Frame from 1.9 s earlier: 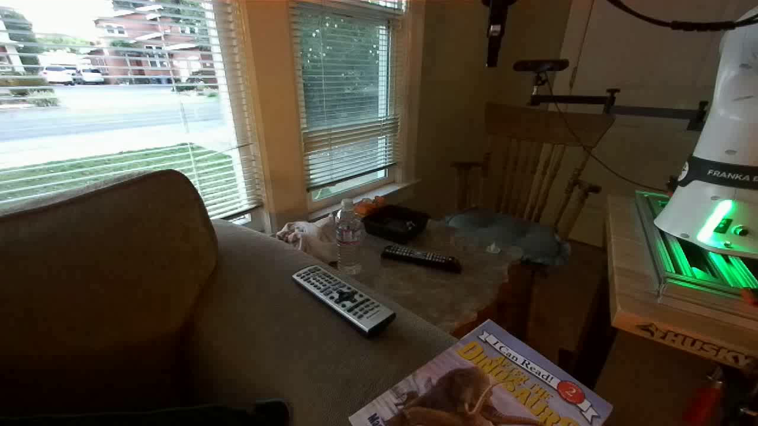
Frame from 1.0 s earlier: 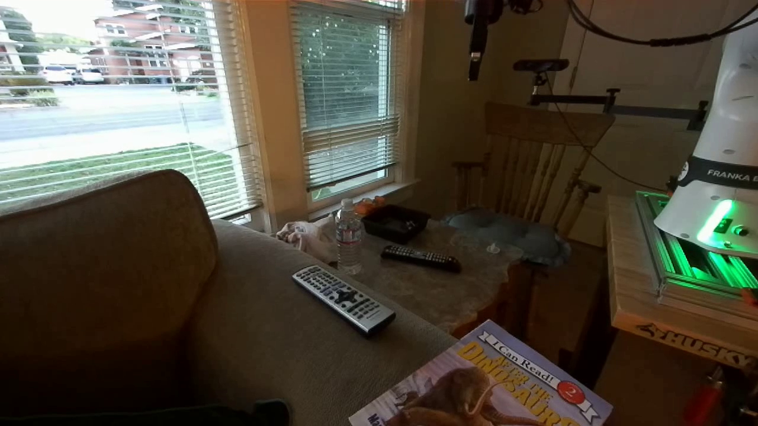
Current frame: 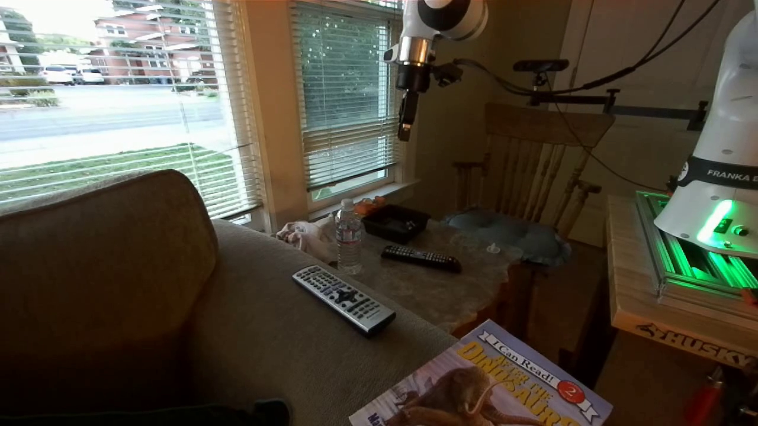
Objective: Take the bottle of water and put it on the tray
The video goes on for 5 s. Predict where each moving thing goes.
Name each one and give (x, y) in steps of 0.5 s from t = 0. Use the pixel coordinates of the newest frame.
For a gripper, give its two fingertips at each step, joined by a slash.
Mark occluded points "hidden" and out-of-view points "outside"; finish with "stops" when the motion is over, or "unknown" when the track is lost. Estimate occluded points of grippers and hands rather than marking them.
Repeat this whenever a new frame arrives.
clear plastic water bottle: (348, 238) (348, 238) (348, 238) (348, 238) (348, 238) (348, 238) (348, 238) (348, 237) (346, 236) (344, 227) (359, 197)
gripper: (401, 138)/(404, 140) (395, 143)/(397, 145) (382, 148)/(384, 151) (359, 172)/(357, 175) (347, 182)/(340, 185) (349, 187)/(340, 189) (353, 198)/(344, 201) (350, 205)/(346, 207) (349, 203)/(346, 205) (340, 192)/(337, 193) (352, 160)/(349, 161)

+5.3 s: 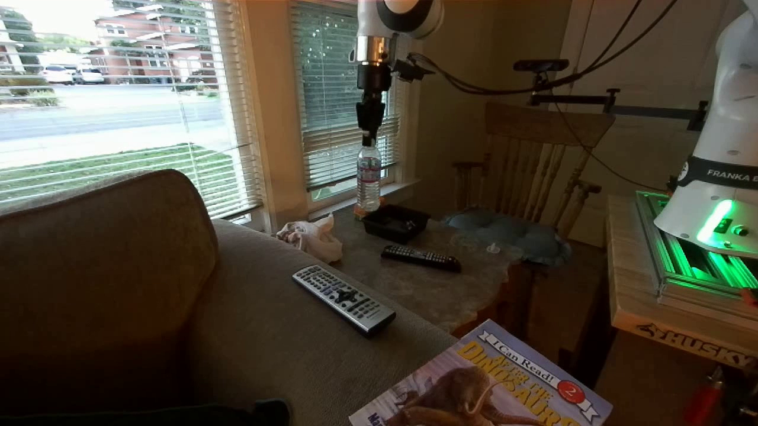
clear plastic water bottle: (368, 176) (389, 174) (401, 175) (406, 174) (409, 168) (402, 174) (397, 185) (395, 192) (395, 198) stops
gripper: (371, 143)/(367, 145) (394, 141)/(389, 143) (405, 144)/(400, 145) (406, 145)/(401, 147) (414, 139)/(408, 140) (407, 144)/(401, 145) (401, 158)/(396, 158) (401, 167)/(396, 167) (399, 172)/(394, 173) (399, 172)/(390, 173) (398, 167)/(383, 167)

